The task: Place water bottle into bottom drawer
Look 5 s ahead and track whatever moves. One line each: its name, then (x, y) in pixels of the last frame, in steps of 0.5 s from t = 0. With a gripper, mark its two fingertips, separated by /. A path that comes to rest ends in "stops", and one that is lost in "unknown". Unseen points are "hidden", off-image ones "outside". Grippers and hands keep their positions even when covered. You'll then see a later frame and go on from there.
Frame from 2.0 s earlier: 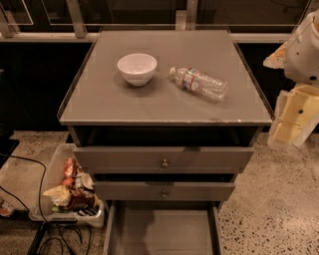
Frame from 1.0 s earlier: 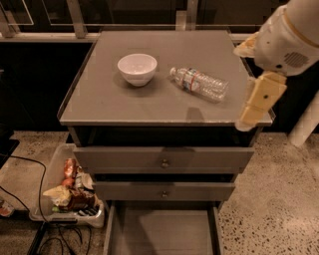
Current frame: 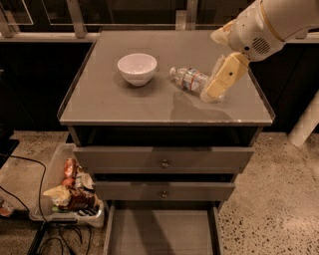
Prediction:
robot gripper with yellow fingers: (206, 98)/(212, 36) (199, 100)/(210, 44) (193, 103)/(207, 51) (186, 103)/(205, 57) (181, 100)/(202, 59) (183, 101)/(203, 61) (184, 101)/(204, 63) (184, 101)/(201, 67) (185, 96)/(195, 75) (187, 94)/(195, 75) (190, 90)/(197, 73)

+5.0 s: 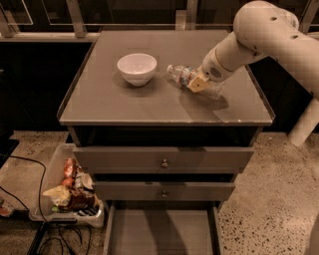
clear plastic water bottle: (197, 81) (204, 81) (216, 80) (233, 84) (249, 94) (243, 120) (243, 128) (227, 146) (208, 170) (203, 176) (197, 183)
robot gripper with yellow fingers: (190, 90)/(197, 73) (196, 90)/(203, 73) (208, 90)/(214, 71) (224, 92)/(230, 73) (238, 102)/(244, 82) (233, 129)/(241, 108) (233, 137)/(242, 117) (218, 156)/(228, 133) (201, 184)/(210, 159) (198, 190)/(205, 165) (194, 197)/(199, 171)

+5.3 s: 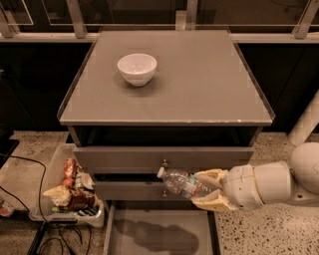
clear plastic water bottle: (193, 187) (188, 192) (187, 196) (187, 199) (184, 200) (180, 203) (177, 213) (179, 217) (179, 218) (174, 223) (172, 227)
robot gripper with yellow fingers: (192, 201)/(195, 175) (187, 206)/(191, 181) (185, 209)/(190, 186) (185, 211)/(189, 189) (182, 212)/(186, 191) (179, 215)/(182, 194) (177, 223)/(180, 204) (178, 227)/(181, 208) (178, 228)/(181, 210) (174, 232)/(177, 214) (172, 237)/(175, 219)

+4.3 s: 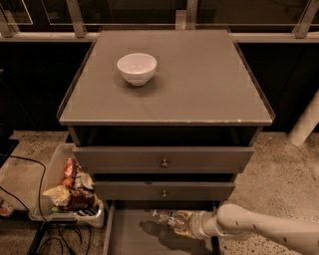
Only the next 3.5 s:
clear plastic water bottle: (174, 221) (173, 225) (172, 227) (171, 228) (172, 227) (172, 228) (172, 230) (172, 232)
robot gripper with yellow fingers: (174, 231)/(177, 212) (173, 235)/(176, 217) (171, 237)/(175, 220) (171, 237)/(174, 220) (171, 236)/(175, 220) (172, 237)/(176, 220) (171, 241)/(175, 221) (172, 249)/(178, 217)

